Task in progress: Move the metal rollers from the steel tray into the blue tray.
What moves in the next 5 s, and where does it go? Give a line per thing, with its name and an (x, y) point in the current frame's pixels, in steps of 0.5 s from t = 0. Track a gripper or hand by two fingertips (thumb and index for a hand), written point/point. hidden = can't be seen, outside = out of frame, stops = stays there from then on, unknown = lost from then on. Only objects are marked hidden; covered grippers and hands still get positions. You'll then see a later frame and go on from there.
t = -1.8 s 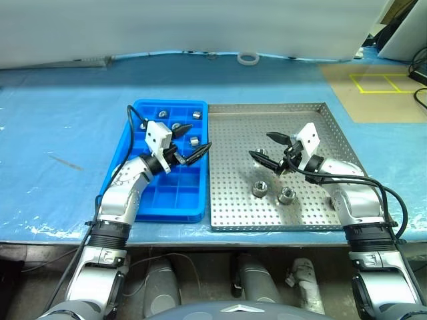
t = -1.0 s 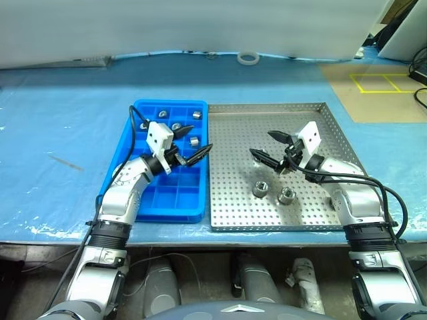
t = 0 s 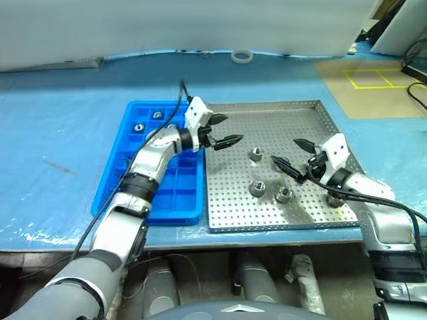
metal roller: (257, 155) (246, 151) (235, 147) (210, 137) (158, 138) (133, 140) (147, 154) (134, 160) (120, 167) (109, 173) (112, 172)
metal roller: (258, 189) (249, 186) (240, 184) (244, 186) (266, 193) (278, 196) (276, 195) (264, 191) (253, 187) (244, 184) (246, 185)
metal roller: (284, 195) (275, 190) (265, 186) (269, 189) (291, 200) (303, 206) (302, 205) (290, 199) (278, 193) (269, 188) (272, 189)
metal roller: (282, 165) (271, 161) (261, 157) (256, 155) hidden hidden hidden hidden hidden (266, 158) (269, 159)
metal roller: (310, 168) (299, 162) (288, 157) (294, 160) (324, 175) (340, 183) (338, 182) (322, 173) (306, 165) (294, 158) hidden
metal roller: (336, 199) (327, 192) (318, 185) (321, 188) (348, 208) (363, 218) (361, 217) (346, 206) (330, 195) (319, 186) (322, 189)
left gripper: (228, 117)/(244, 136) (232, 127)/(243, 142) (235, 138)/(242, 147) (215, 133)/(223, 137) (158, 134)/(171, 134) (129, 136)/(145, 134) (135, 139)/(157, 138) (181, 149)/(195, 158) (227, 159)/(232, 179) (253, 170)/(254, 192) (242, 165)/(245, 181)
right gripper: (293, 140)/(271, 157) (303, 143)/(278, 158) (313, 146)/(286, 160) (289, 136)/(266, 152) (241, 129)/(227, 148) (216, 124)/(206, 145) (226, 121)/(213, 142) (254, 137)/(238, 156) (282, 152)/(262, 171) (297, 157)/(276, 174) (278, 145)/(260, 165)

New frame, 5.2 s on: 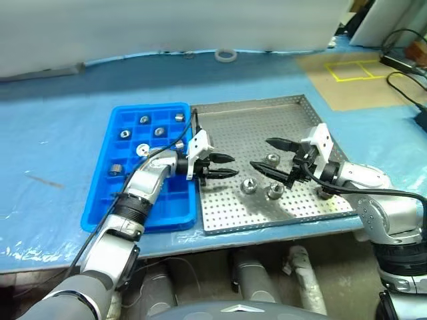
metal roller: (116, 170) (122, 167) (116, 170) (114, 173) hidden (153, 155) (155, 155) (141, 161) (127, 167) (111, 175) (98, 184)
metal roller: (249, 186) (258, 189) (252, 185) (252, 171) (202, 137) (141, 168) (139, 181) (129, 192) (119, 204) (107, 217) (96, 227)
metal roller: (275, 191) (280, 193) (274, 191) (272, 189) (290, 199) (306, 209) (307, 209) (295, 203) (284, 196) (272, 189) (260, 182)
metal roller: hidden (308, 164) (302, 161) (298, 159) hidden hidden hidden hidden hidden (296, 159) (281, 153)
metal roller: (326, 191) hidden hidden hidden (341, 203) hidden hidden hidden hidden (322, 186) (308, 177)
left gripper: (235, 159)/(240, 173) (252, 162)/(254, 189) (252, 175)/(254, 203) (257, 165)/(262, 179) (204, 131)/(215, 139) (134, 163)/(153, 166) (131, 175)/(151, 176) (181, 171)/(196, 181) (232, 167)/(240, 187) (271, 163)/(280, 193) (269, 170)/(276, 187)
right gripper: (266, 140)/(250, 163) (275, 159)/(260, 183) (283, 167)/(268, 191) (276, 160)/(260, 183) (231, 145)/(225, 171) (203, 149)/(206, 177) (204, 152)/(208, 179) (243, 156)/(238, 181) (281, 160)/(268, 184) (316, 165)/(295, 187) (310, 161)/(289, 182)

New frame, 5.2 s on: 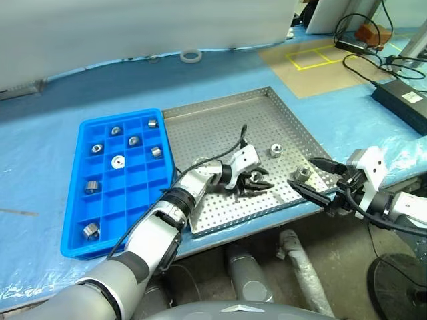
metal roller: (92, 187) (94, 187) hidden (151, 157) hidden hidden hidden hidden hidden (155, 154) hidden
metal roller: (91, 231) (93, 230) hidden hidden hidden hidden hidden hidden hidden (145, 190) hidden
metal roller: (256, 179) (217, 155) (165, 159) (161, 176) hidden (154, 181) hidden hidden hidden (167, 178) hidden
metal roller: hidden hidden (305, 174) (305, 176) (304, 175) (297, 171) (289, 167) (284, 163) (221, 135) (202, 147) hidden
metal roller: (276, 151) (279, 152) hidden hidden hidden hidden hidden hidden hidden (346, 187) (335, 181)
metal roller: (303, 174) (306, 176) hidden hidden hidden (348, 207) (346, 205) (342, 202) hidden (367, 223) (357, 216)
left gripper: (269, 173)/(274, 185) (227, 144)/(236, 154) (167, 147)/(181, 152) (158, 166)/(176, 168) (160, 151)/(186, 158) (196, 134)/(218, 152) (217, 135)/(232, 158) (217, 145)/(230, 170) (167, 151)/(187, 172) (147, 163)/(170, 182) (165, 158)/(185, 178)
right gripper: (308, 159)/(287, 181) (265, 143)/(253, 167) (232, 139)/(227, 163) (228, 142)/(225, 167) (238, 136)/(230, 160) (269, 141)/(254, 157) (284, 150)/(270, 160) (282, 156)/(273, 162) (215, 129)/(209, 140) (198, 140)/(194, 154) (227, 138)/(218, 151)

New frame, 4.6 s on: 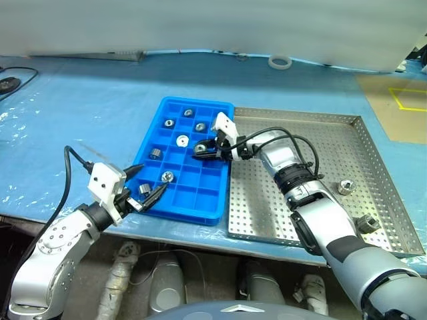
metal roller: (155, 154) hidden hidden (117, 169) (118, 168) (132, 162) (150, 155) (159, 151) (143, 157) (122, 167) (106, 174)
metal roller: (346, 187) (332, 180) (318, 172) (306, 165) (280, 142) (231, 138) (205, 168) (188, 192) (176, 201) (161, 206) (149, 210)
metal roller: (368, 224) (355, 214) (341, 203) (329, 195) (326, 192) hidden hidden (371, 228) (352, 213) (331, 196) (311, 183)
left gripper: (144, 165)/(167, 184) (171, 156)/(190, 177) (197, 148)/(212, 170) (213, 147)/(225, 169) (202, 149)/(215, 171) (172, 157)/(190, 177) (149, 169)/(173, 186) (147, 171)/(171, 189) (183, 161)/(199, 182) (214, 159)/(223, 181) (221, 161)/(229, 184)
right gripper: (197, 143)/(192, 157) (235, 137)/(225, 149) (273, 132)/(257, 142) (296, 145)/(282, 153) (280, 135)/(270, 142) (230, 132)/(224, 141) (201, 161)/(201, 174) (192, 167)/(193, 186) (237, 144)/(228, 163) (297, 155)/(278, 168) (312, 172)/(299, 181)

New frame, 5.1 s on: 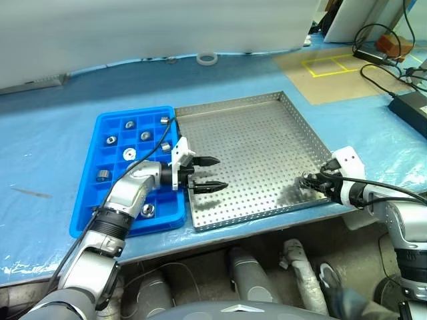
metal roller: (103, 175) (109, 172) (136, 159) (133, 159) hidden hidden (142, 157) hidden (149, 155) (154, 153) (157, 152)
metal roller: hidden hidden hidden hidden hidden hidden hidden hidden (138, 191) (143, 188) (146, 186)
metal roller: hidden hidden hidden hidden hidden hidden (158, 179) (156, 180) (161, 178) (167, 175) (171, 174)
metal roller: hidden hidden hidden (172, 156) (195, 152) (292, 171) (369, 187) hidden (355, 206) (361, 210) (367, 213)
metal roller: (147, 211) (152, 211) (172, 201) (171, 202) (173, 201) (175, 201) (176, 200) (175, 201) (179, 199) (184, 198) (185, 197)
metal roller: (307, 180) (264, 145) (251, 150) (243, 162) (246, 162) (248, 164) (248, 165) (244, 163) (206, 145) (193, 151) (196, 157)
left gripper: (220, 161)/(228, 185) (202, 154)/(213, 177) (190, 157)/(205, 178) (185, 162)/(200, 183) (179, 162)/(195, 183) (172, 164)/(189, 184) (168, 162)/(186, 182) (171, 159)/(189, 180) (151, 170)/(172, 189) (148, 172)/(171, 190) (158, 166)/(179, 185)
right gripper: (309, 173)/(300, 181) (264, 139)/(256, 147) (253, 141)/(245, 151) (250, 144)/(239, 159) (244, 146)/(234, 163) (238, 145)/(230, 159) (240, 142)/(231, 157) (243, 152)/(236, 166) (205, 138)/(200, 152) (200, 137)/(194, 153) (215, 130)/(210, 147)
human hand: outside (375, 55)/(355, 63) (222, 105)/(210, 102) (162, 153)/(159, 143) (196, 156)/(186, 145) (292, 176)/(283, 161) (369, 193)/(360, 173) outside outside outside outside

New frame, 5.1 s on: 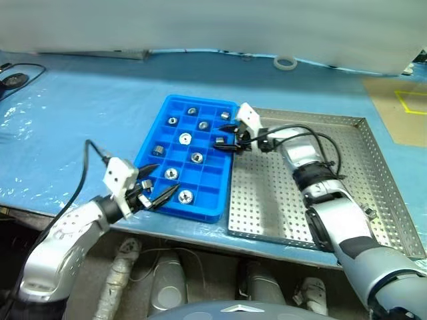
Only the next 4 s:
metal roller: (158, 151) (135, 160) (122, 165) (118, 167) (122, 165) (149, 155) (151, 154) (146, 155) (137, 159)
metal roller: (147, 185) hidden hidden hidden hidden (139, 190) (140, 189) hidden hidden
metal roller: (368, 213) (338, 193) (324, 186) (322, 181) (258, 143) (216, 149) (206, 174) (202, 178) (196, 180)
metal roller: (185, 197) (168, 203) (159, 207) (157, 207) (160, 207) (179, 199) (181, 198) (177, 200) (171, 202)
metal roller: (197, 158) hidden hidden hidden hidden (189, 159) (190, 158) (185, 159) (177, 160)
left gripper: (159, 165)/(180, 184) (195, 157)/(209, 178) (211, 156)/(221, 179) (215, 157)/(223, 181) (185, 160)/(201, 181) (156, 172)/(176, 191) (155, 172)/(177, 190) (167, 163)/(187, 182) (185, 150)/(204, 169)
right gripper: (218, 129)/(213, 146) (282, 134)/(267, 148) (317, 153)/(298, 163) (324, 173)/(314, 181) (257, 136)/(248, 146) (212, 141)/(207, 157) (201, 159)/(199, 178) (219, 147)/(213, 169) (252, 128)/(238, 144)

